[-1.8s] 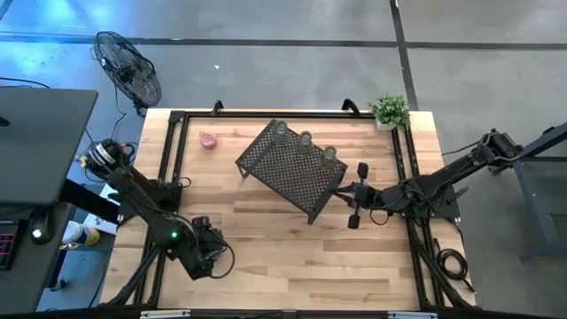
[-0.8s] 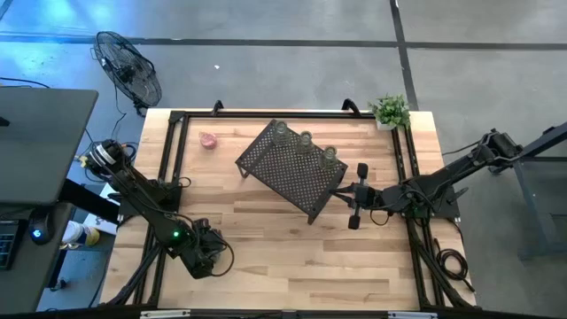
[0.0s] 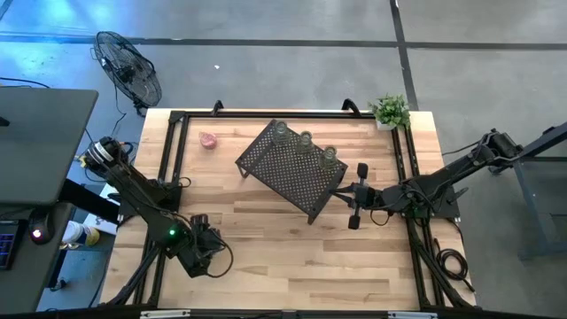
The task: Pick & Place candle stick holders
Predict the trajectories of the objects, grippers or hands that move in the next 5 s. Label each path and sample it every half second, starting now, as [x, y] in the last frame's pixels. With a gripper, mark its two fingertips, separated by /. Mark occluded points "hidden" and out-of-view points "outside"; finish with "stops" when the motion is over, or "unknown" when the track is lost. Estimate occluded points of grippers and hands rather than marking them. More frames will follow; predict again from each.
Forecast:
purple glass candle holder: [211, 251] [229, 207] [251, 150] hidden hidden hidden hidden hidden hidden hidden hidden
robot's left gripper: [214, 238]/[213, 256] [230, 196]/[233, 213] [246, 145]/[252, 161] [256, 138]/[262, 152] [263, 143]/[269, 157] [265, 147]/[272, 161] [265, 148]/[271, 163] [265, 146]/[271, 162] [265, 147]/[270, 163] [267, 143]/[273, 159] [266, 141]/[272, 158]

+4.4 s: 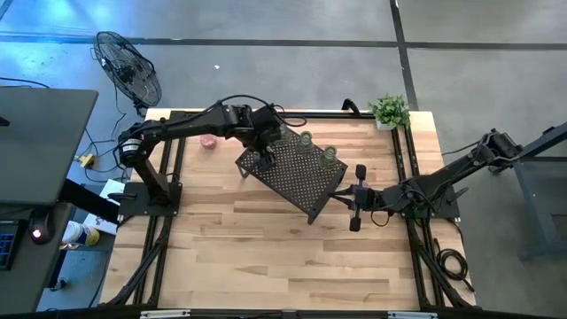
robot's left gripper: [267, 144]/[273, 160] [266, 142]/[272, 158] [262, 144]/[265, 161] [261, 150]/[261, 156] [244, 158]/[244, 158] [240, 163]/[240, 163] [230, 163]/[230, 163] [224, 160]/[224, 160] stops
robot's right gripper: [328, 194]/[328, 194] [328, 194]/[328, 194] [328, 194]/[328, 194] [328, 194]/[328, 194] [328, 194]/[328, 194] [329, 189]/[329, 189] [337, 198]/[337, 198] [357, 195]/[357, 195] [361, 191]/[373, 186] [357, 190]/[372, 182] [355, 195]/[369, 185]

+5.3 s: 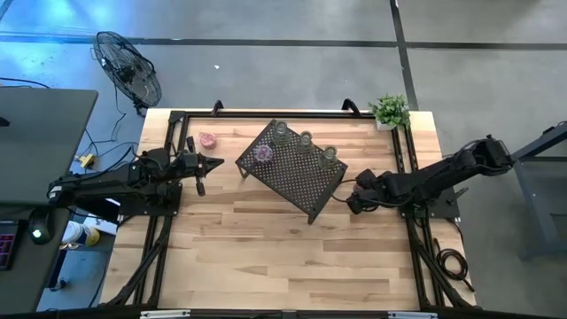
mauve glass candle holder: [362, 191] [358, 197] [353, 203] [329, 201] [299, 184] [287, 176] [287, 176] [287, 174] stops
robot's right gripper: [354, 195]/[367, 186] [351, 199]/[364, 190] [346, 210]/[356, 200] [328, 211]/[335, 196] [282, 191]/[291, 175] [281, 185]/[289, 171] [283, 186]/[292, 171] [283, 184]/[292, 167] [282, 181]/[289, 163] [300, 194]/[302, 182] [291, 183]/[291, 180]

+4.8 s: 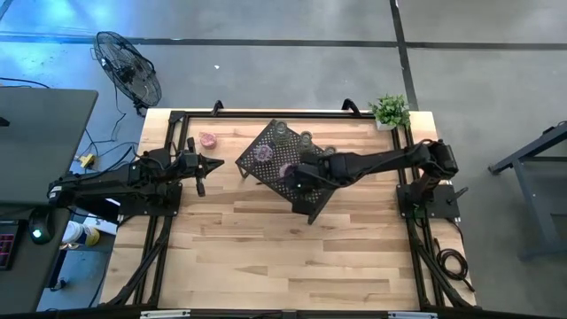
robot's left gripper: [224, 161]/[224, 161] [224, 161]/[224, 162] [217, 151]/[217, 151] [222, 146]/[222, 146] [212, 135]/[212, 136] [204, 135]/[213, 142] [204, 132]/[216, 142] [203, 133]/[215, 141] [204, 135]/[216, 145] [208, 144]/[219, 155] [206, 144]/[215, 155]
robot's right gripper: [293, 187]/[293, 186] [289, 177]/[289, 177] [296, 189]/[296, 189] [298, 222]/[298, 222] [310, 215]/[310, 215] [312, 215]/[312, 215] stops

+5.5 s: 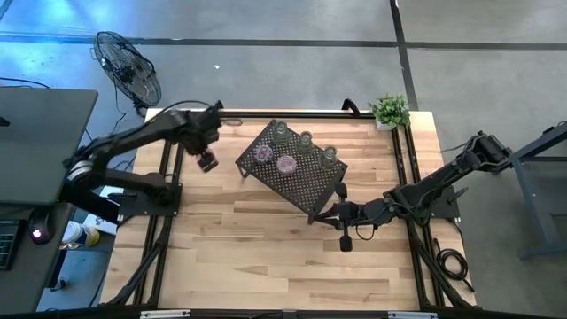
pink glass candle holder: [202, 153] [212, 188] [252, 229] hidden hidden [281, 251] [283, 249] [283, 249] hidden hidden hidden
robot's left gripper: [201, 148]/[209, 160] [210, 185]/[215, 199] [251, 220]/[253, 237] [279, 233]/[281, 251] [282, 237]/[286, 258] [282, 239]/[284, 262] [265, 215]/[271, 234] [259, 207]/[264, 218] [256, 209]/[257, 211] stops
robot's right gripper: [313, 219]/[313, 219] [312, 215]/[312, 215] [317, 227]/[317, 227] [330, 249]/[330, 249] [337, 258]/[337, 258] [333, 256]/[333, 256] [303, 257]/[303, 256] [287, 264]/[289, 245] [278, 262]/[279, 239] stops

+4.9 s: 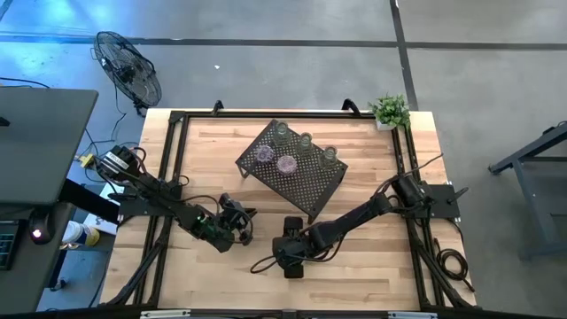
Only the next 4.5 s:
pink glass candle holder: hidden [293, 235] hidden hidden hidden hidden hidden [308, 175] stops
robot's right gripper: [281, 259]/[282, 239] [281, 258]/[282, 239] [300, 189]/[311, 176] [303, 182]/[315, 170] [302, 184]/[314, 173] [301, 183]/[314, 170] [300, 183]/[314, 168] [301, 183]/[315, 167] [320, 198]/[326, 186] [342, 200]/[342, 199]

